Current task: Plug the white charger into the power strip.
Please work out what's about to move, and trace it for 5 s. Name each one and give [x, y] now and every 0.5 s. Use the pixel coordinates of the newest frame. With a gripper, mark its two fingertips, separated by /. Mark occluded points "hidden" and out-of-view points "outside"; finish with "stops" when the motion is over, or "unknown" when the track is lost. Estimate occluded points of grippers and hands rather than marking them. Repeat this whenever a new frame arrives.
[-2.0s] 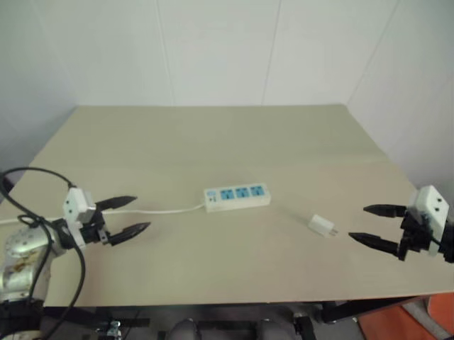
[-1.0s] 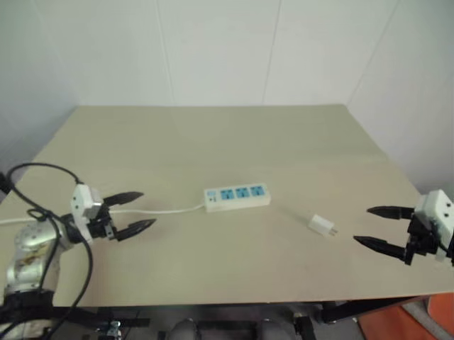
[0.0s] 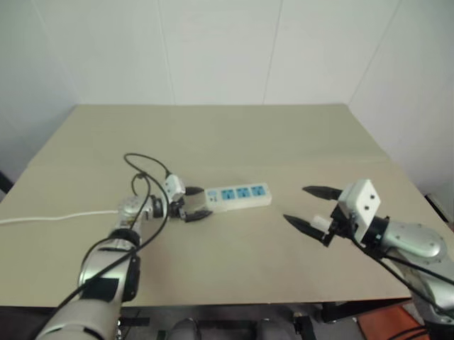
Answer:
white power strip: [238, 197] [243, 193] [244, 195] [235, 201] [233, 205] [233, 205] [233, 205] [233, 206] [236, 209] [243, 224] [247, 232]
left gripper: [205, 190]/[213, 212] [211, 192]/[221, 210] [209, 191]/[218, 212] [204, 206]/[220, 224] [203, 208]/[221, 228] [196, 195]/[214, 217] [201, 202]/[217, 223] [203, 203]/[218, 223] [207, 207]/[217, 223] [211, 217]/[217, 236] [214, 220]/[218, 242]
right gripper: [302, 188]/[283, 215] [298, 191]/[278, 217] [286, 196]/[269, 222] [277, 196]/[262, 221] [276, 196]/[261, 222] [279, 200]/[264, 226] [284, 198]/[267, 223] [285, 199]/[267, 224] [287, 196]/[269, 221] [292, 188]/[275, 213] [304, 179]/[288, 205]

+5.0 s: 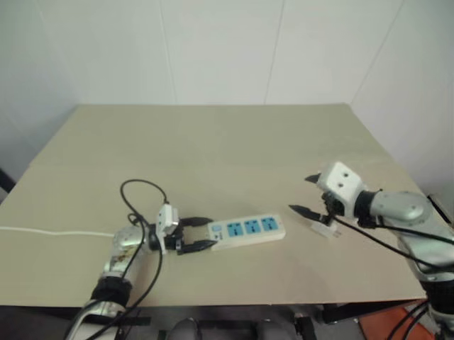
white charger: [326, 227] [326, 227] [326, 227] [326, 227] [330, 227] [292, 169] [263, 192] [243, 211] [236, 221] stops
right gripper: [304, 179]/[288, 205] [320, 200]/[306, 220] [324, 208]/[309, 227] [326, 212]/[309, 230] [326, 219]/[314, 230] [284, 161]/[281, 174] [258, 181]/[254, 191] [238, 198]/[235, 207] [231, 208]/[228, 218] stops

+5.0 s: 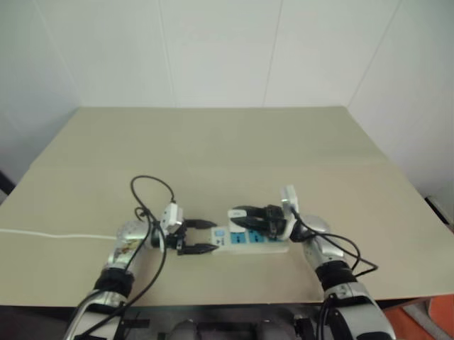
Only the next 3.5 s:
right gripper: [233, 208]/[230, 219] [233, 212]/[230, 224] [236, 214]/[233, 225] [237, 214]/[234, 226] [235, 215]/[233, 227] [235, 217]/[233, 229] [243, 210]/[240, 240] [262, 213]/[260, 243]

